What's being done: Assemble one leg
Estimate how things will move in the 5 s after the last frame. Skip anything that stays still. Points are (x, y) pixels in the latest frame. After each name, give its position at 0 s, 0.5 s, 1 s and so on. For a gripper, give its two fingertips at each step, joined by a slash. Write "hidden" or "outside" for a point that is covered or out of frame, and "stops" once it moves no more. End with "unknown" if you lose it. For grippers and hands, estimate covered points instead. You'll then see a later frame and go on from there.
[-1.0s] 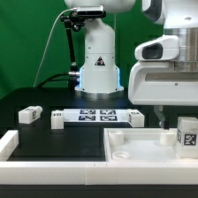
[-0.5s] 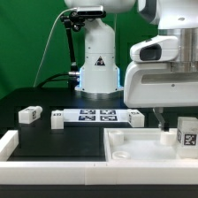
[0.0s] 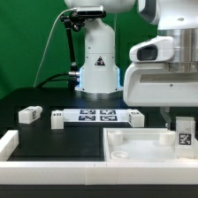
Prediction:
white table leg with markers: (185, 138) (183, 138) (185, 138) (187, 139) (187, 139) (187, 139) (187, 139) (187, 139) (181, 138) (178, 138) (178, 138)
white square tabletop: (152, 148) (153, 148) (153, 148) (153, 148) (153, 148) (153, 148) (153, 148) (153, 148) (149, 148) stops
gripper: (176, 130)/(194, 130) (176, 129)/(191, 132) (180, 128)/(188, 133) (183, 128)/(185, 134) (181, 125)/(187, 137) (175, 125)/outside (171, 127)/outside (161, 130)/outside (169, 131)/(188, 130) (170, 130)/(187, 131) (174, 129)/(188, 132)

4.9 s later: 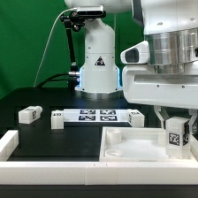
white table leg with markers: (178, 138) (180, 138) (181, 138) (183, 138) (183, 138) (183, 138) (183, 138) (178, 138) (171, 138) (164, 138) (161, 138)
white square tabletop: (148, 148) (149, 148) (150, 148) (150, 148) (150, 148) (150, 148) (150, 148) (146, 147) (141, 147) (136, 146) (134, 146)
gripper: (172, 129)/(187, 132) (178, 128)/(187, 133) (185, 128)/(187, 133) (186, 127)/(187, 135) (178, 126)/(193, 136) (172, 128)/outside (165, 131)/outside (169, 133)/(195, 133) (172, 133)/(190, 133) (158, 132)/(174, 134) (148, 131)/(169, 135)

